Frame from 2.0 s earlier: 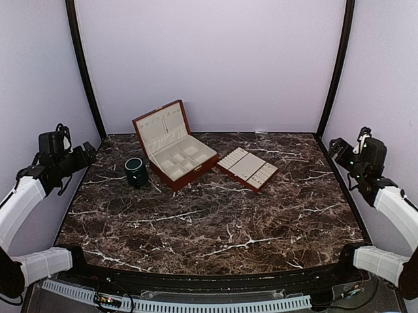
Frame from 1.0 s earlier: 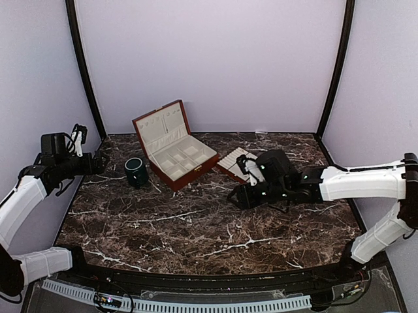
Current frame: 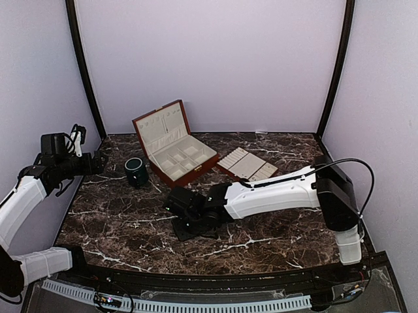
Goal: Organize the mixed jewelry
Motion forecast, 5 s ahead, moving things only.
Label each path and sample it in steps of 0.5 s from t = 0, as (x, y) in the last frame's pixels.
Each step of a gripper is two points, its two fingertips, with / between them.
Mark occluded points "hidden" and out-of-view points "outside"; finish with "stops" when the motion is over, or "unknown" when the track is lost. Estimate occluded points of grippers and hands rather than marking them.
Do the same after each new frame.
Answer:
small gold ring: (174, 246) (174, 246) (174, 246) (174, 246) (174, 246) (174, 246) (192, 219) (192, 186) (192, 194) (193, 199) (193, 201)
robot's left gripper: (87, 160)/(108, 158) (87, 161)/(108, 160) (86, 161)/(107, 159) (87, 161)/(108, 159) (87, 161)/(108, 159) (87, 161)/(108, 159) (106, 156)/(123, 160) (166, 180)/(170, 201) (189, 183)/(190, 204) (194, 190)/(193, 205) (195, 197)/(194, 205)
robot's right gripper: (179, 233)/(187, 231) (176, 234)/(181, 232) (180, 238)/(185, 236) (179, 238)/(185, 237) (180, 240)/(185, 239) (183, 238)/(183, 238) (191, 215)/(191, 215) (195, 185)/(195, 185) (195, 195)/(195, 195) (195, 199)/(195, 199) (194, 201)/(194, 201)

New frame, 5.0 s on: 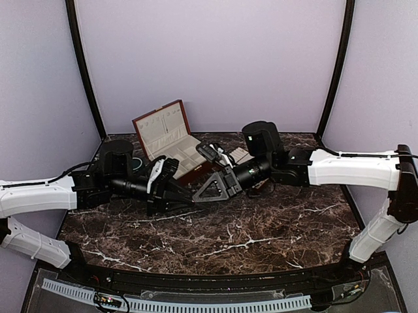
cream jewelry tray with brown rim: (248, 170) (248, 170) (248, 170) (248, 170) (248, 170) (247, 170) (241, 174) (254, 191) (234, 216) stops
small gold ring: (193, 201) (194, 202) (197, 194) (180, 168) (178, 167) (178, 167) (178, 167) (178, 168) (183, 177) (195, 201) (199, 207)
robot's left gripper: (195, 197)/(194, 205) (195, 204)/(195, 205) (195, 194)/(195, 195) (177, 168)/(177, 169) (175, 168)/(175, 169) (175, 168)/(175, 169) (175, 168)/(175, 169) (175, 169)/(175, 169) (181, 178)/(181, 178) (192, 200)/(192, 201) (196, 208)/(196, 208)
robot's right gripper: (194, 201)/(194, 201) (195, 200)/(195, 200) (214, 168)/(223, 171) (265, 169)/(281, 175) (270, 184)/(281, 187) (262, 180)/(270, 182) (267, 180)/(268, 180) (281, 195)/(282, 195) (264, 213)/(265, 213) (248, 190)/(259, 188) (205, 200)/(212, 196)

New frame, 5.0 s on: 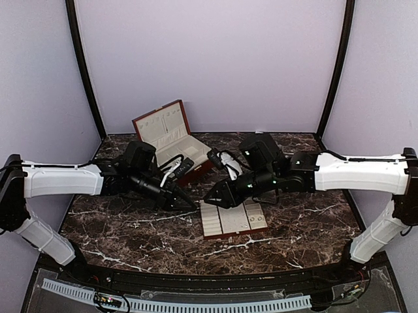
cream jewelry tray with brown rim: (234, 216) (234, 216) (234, 216) (234, 216) (234, 216) (234, 216) (235, 218) (236, 225) (238, 234) stops
small gold ring: (199, 207) (199, 209) (199, 209) (205, 203) (214, 196) (225, 191) (228, 193) (228, 195) (227, 205) (227, 208) (225, 210)
robot's left gripper: (196, 208)/(196, 208) (197, 210)/(197, 210) (197, 210)/(197, 210) (198, 205)/(197, 212) (188, 202)/(197, 207) (196, 213)/(208, 214) (202, 220)/(210, 222) (204, 222)/(208, 223) (208, 223)/(211, 225) stops
robot's right gripper: (205, 200)/(212, 196) (198, 205)/(202, 202) (198, 207)/(199, 206) (201, 202)/(201, 202) (217, 197)/(217, 197) (226, 191)/(226, 191) (229, 193)/(229, 193) (230, 194)/(230, 194) (228, 205)/(228, 205) (228, 206)/(228, 206) (228, 211)/(228, 211)

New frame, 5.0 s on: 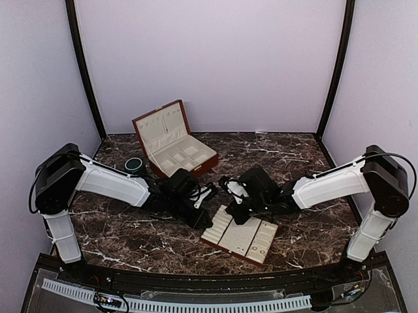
cream jewelry tray with brown rim: (240, 235) (240, 235) (240, 236) (240, 236) (240, 236) (240, 236) (240, 236) (240, 236) (235, 235) (235, 226) (233, 221)
small gold ring: (225, 211) (227, 210) (227, 212) (228, 213) (228, 213) (228, 213) (228, 213) (228, 213) (221, 214) (218, 207) (215, 204)
robot's left gripper: (209, 224)/(212, 225) (209, 224)/(212, 225) (210, 224)/(212, 226) (210, 224)/(212, 225) (208, 223)/(212, 225) (204, 210)/(215, 214) (205, 213)/(217, 215) (205, 220)/(217, 222) (205, 223)/(214, 225) (206, 217)/(215, 218) (188, 206)/(202, 207)
robot's right gripper: (227, 210)/(227, 210) (228, 208)/(228, 208) (228, 211)/(228, 211) (229, 214)/(229, 214) (227, 214)/(229, 211) (238, 189)/(251, 183) (274, 226)/(291, 231) (266, 230)/(278, 236) (261, 231)/(271, 235) (259, 220)/(269, 224) (251, 197)/(267, 201)

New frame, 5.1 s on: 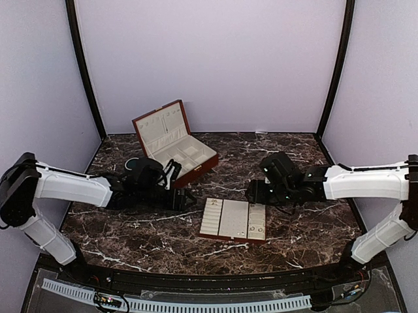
thin silver bracelet: (167, 242) (167, 242) (167, 242) (167, 242) (167, 242) (170, 239) (170, 220) (169, 205) (169, 202) (169, 202) (172, 185)
robot's left gripper: (181, 200)/(195, 201) (135, 173)/(150, 172) (128, 176)/(143, 178) (127, 176)/(142, 178) (127, 176)/(142, 178) (128, 179)/(141, 180) (145, 197)/(153, 194) (159, 205)/(164, 201) (165, 206)/(166, 204) (166, 204)/(166, 204) (163, 182)/(164, 182)
robot's right gripper: (246, 194)/(262, 196) (180, 216)/(192, 211) (160, 234)/(167, 228) (159, 236)/(163, 230) (162, 234)/(164, 230) (167, 231)/(167, 231) (173, 217)/(173, 217) (172, 207)/(172, 207) (173, 205)/(173, 205) (173, 205)/(173, 205) (172, 202)/(184, 191)

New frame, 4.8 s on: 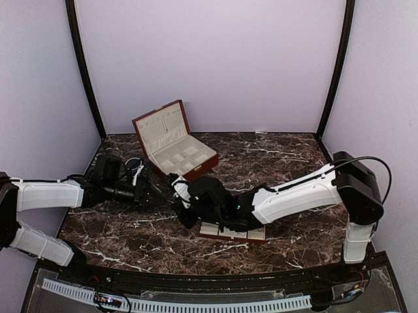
thin silver bracelet: (170, 202) (175, 167) (180, 164) (181, 165) (179, 170) (177, 174) stops
robot's left gripper: (165, 202)/(165, 201) (169, 161)/(170, 160) (182, 147)/(182, 147) (181, 156)/(182, 156) (176, 170)/(177, 170) (175, 168)/(179, 168) (170, 162)/(180, 164) (144, 188)/(157, 189) (133, 210)/(144, 209) (135, 217)/(143, 217) (137, 221)/(145, 221)
robot's right gripper: (171, 207)/(176, 202) (192, 187)/(207, 177) (228, 181)/(249, 175) (229, 182)/(249, 177) (227, 186)/(247, 181) (226, 185)/(246, 180) (227, 184)/(247, 179) (221, 183)/(241, 179) (226, 183)/(246, 181) (229, 182)/(250, 181) (231, 185)/(252, 183)

